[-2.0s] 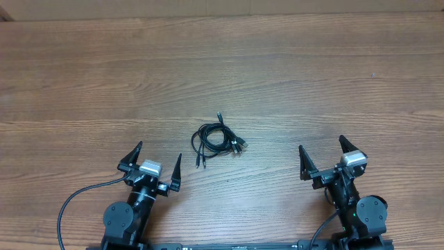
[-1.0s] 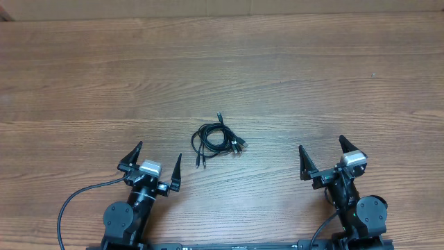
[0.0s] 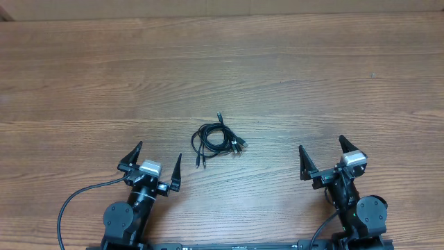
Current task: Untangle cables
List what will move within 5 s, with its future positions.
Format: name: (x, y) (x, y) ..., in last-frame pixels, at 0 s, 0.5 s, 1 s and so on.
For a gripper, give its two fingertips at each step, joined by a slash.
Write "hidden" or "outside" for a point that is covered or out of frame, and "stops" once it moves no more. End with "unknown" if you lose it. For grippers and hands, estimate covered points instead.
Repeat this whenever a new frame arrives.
black cable bundle: (217, 140) (217, 140) (217, 140) (217, 140) (217, 140) (217, 140) (217, 140) (217, 140) (217, 140) (219, 139) (228, 134)
robot's left gripper: (143, 144)/(179, 155) (141, 144)/(177, 154) (140, 146)/(176, 154) (137, 156)/(173, 162) (141, 143)/(177, 149) (151, 141)/(184, 144) (157, 140)/(189, 138) (167, 130)/(199, 132) (187, 133)/(209, 136) (196, 138)/(206, 140) (211, 121)/(211, 121)
robot's right gripper: (303, 146)/(339, 137) (303, 146)/(339, 137) (303, 146)/(339, 137) (303, 146)/(339, 137) (303, 146)/(338, 137) (301, 150)/(335, 142) (305, 154)/(338, 148) (298, 146)/(330, 144) (288, 134)/(319, 135) (287, 135)/(317, 136) (284, 137)/(312, 137)

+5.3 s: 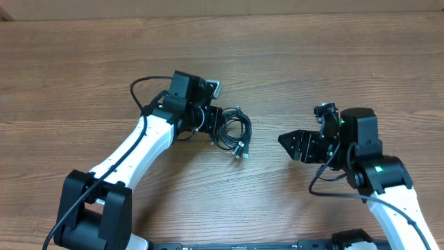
black cable bundle: (233, 131) (248, 141) (251, 142) (255, 144) (253, 143) (253, 142) (255, 143) (255, 144) (256, 144) (252, 141) (251, 138)
robot's left gripper: (223, 121)/(223, 121) (238, 129)/(238, 129) (240, 130)/(240, 130) (246, 133)/(246, 133) (243, 131)/(243, 131) (241, 129)/(241, 129) (248, 131)/(248, 131) (244, 132)/(245, 132) (247, 132)/(248, 132) (241, 128)/(241, 128) (240, 128)/(240, 128)
robot's right gripper: (281, 139)/(297, 140) (264, 150)/(273, 150) (268, 150)/(274, 150) (272, 147)/(272, 147) (303, 161)/(303, 161) (269, 144)/(277, 145) (268, 147)/(274, 147) (271, 149)/(277, 149) (272, 149)/(274, 148) (308, 163)/(308, 163) (272, 146)/(280, 146)

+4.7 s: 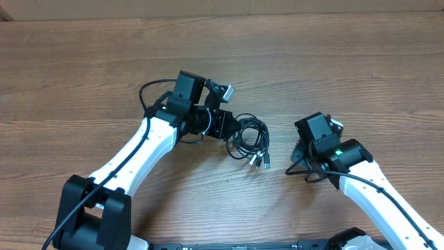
black cable bundle: (250, 139) (251, 138) (243, 127) (207, 125) (221, 141) (248, 140) (251, 140) (254, 142) (255, 145) (255, 144) (253, 147)
robot's left gripper: (239, 127)/(239, 127) (242, 126)/(242, 126) (236, 122)/(237, 122) (188, 108)/(188, 108) (213, 129)/(213, 129) (239, 129)/(239, 129) (242, 129)/(242, 129) (246, 131)/(246, 131) (233, 130)/(236, 131) (222, 136)/(229, 139) (210, 130)/(215, 131)
robot's right gripper: (305, 153)/(306, 153) (266, 146)/(274, 145) (274, 141)/(274, 141) (268, 143)/(286, 143) (262, 146)/(282, 144) (261, 145)/(275, 143) (269, 146)/(269, 146) (268, 147)/(269, 147) (277, 149)/(277, 149) (268, 140)/(268, 140) (247, 122)/(247, 122)

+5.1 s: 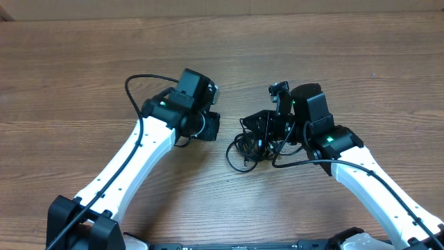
robot's left gripper: (208, 129)/(214, 130) (220, 139)/(226, 139) (218, 147)/(228, 146) (218, 151)/(229, 152) (217, 157)/(235, 162) (224, 150)/(238, 155) (228, 154)/(240, 160) (230, 157)/(235, 160) (207, 144)/(207, 144) (172, 83)/(183, 85) (221, 108)/(237, 114)
robot's right gripper: (246, 121)/(246, 121) (273, 107)/(273, 107) (306, 132)/(321, 149) (305, 133)/(324, 150) (305, 133)/(324, 150) (305, 133)/(324, 150) (305, 134)/(324, 150) (305, 134)/(324, 151) (294, 130)/(314, 143) (289, 131)/(310, 142) (313, 141)/(338, 159)

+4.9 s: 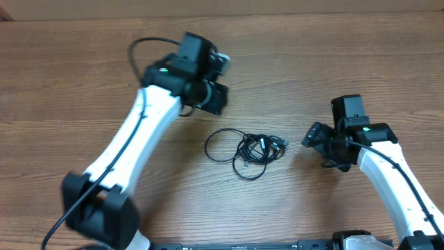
black cable bundle: (253, 151) (253, 151) (238, 140) (227, 119) (228, 117) (229, 120) (232, 124) (234, 125) (233, 125) (233, 125) (229, 125)
robot's left gripper: (215, 102)/(231, 107) (240, 140)/(253, 145) (241, 147)/(241, 147) (229, 99)/(229, 99) (227, 111)/(227, 111) (229, 114)/(230, 114) (235, 118)/(235, 118) stops
robot's right gripper: (309, 141)/(334, 158) (318, 141)/(344, 162) (316, 139)/(344, 161) (272, 128)/(294, 133) (259, 125)/(278, 121) (254, 127)/(264, 122) (256, 124)/(259, 122) (256, 130)/(258, 129) (255, 125)/(258, 124) (257, 126)/(257, 126) (271, 136)/(271, 136)

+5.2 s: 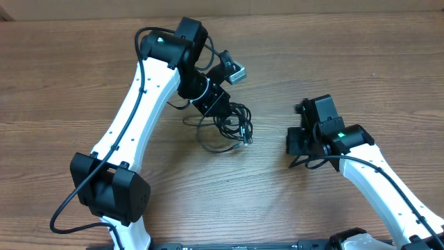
black cable bundle: (228, 125) (228, 124) (221, 125) (218, 122) (220, 119) (220, 119) (220, 119) (220, 119) (224, 112) (234, 105) (250, 114)
robot's left gripper: (229, 114)/(230, 114) (227, 112)/(227, 112) (224, 109)/(225, 109) (201, 106)/(226, 118) (206, 121)/(228, 123) (206, 128)/(228, 123) (202, 126)/(223, 117) (207, 128)/(223, 120) (219, 121)/(220, 121) (226, 106)/(226, 106) (243, 111)/(243, 111)
robot's right gripper: (295, 142)/(295, 142) (263, 130)/(272, 129) (255, 137)/(262, 136) (262, 139)/(270, 138) (262, 139)/(271, 137) (262, 139)/(271, 137) (262, 139)/(271, 138) (262, 139)/(271, 138) (261, 141)/(273, 139) (258, 131)/(271, 128) (258, 129)/(270, 127)

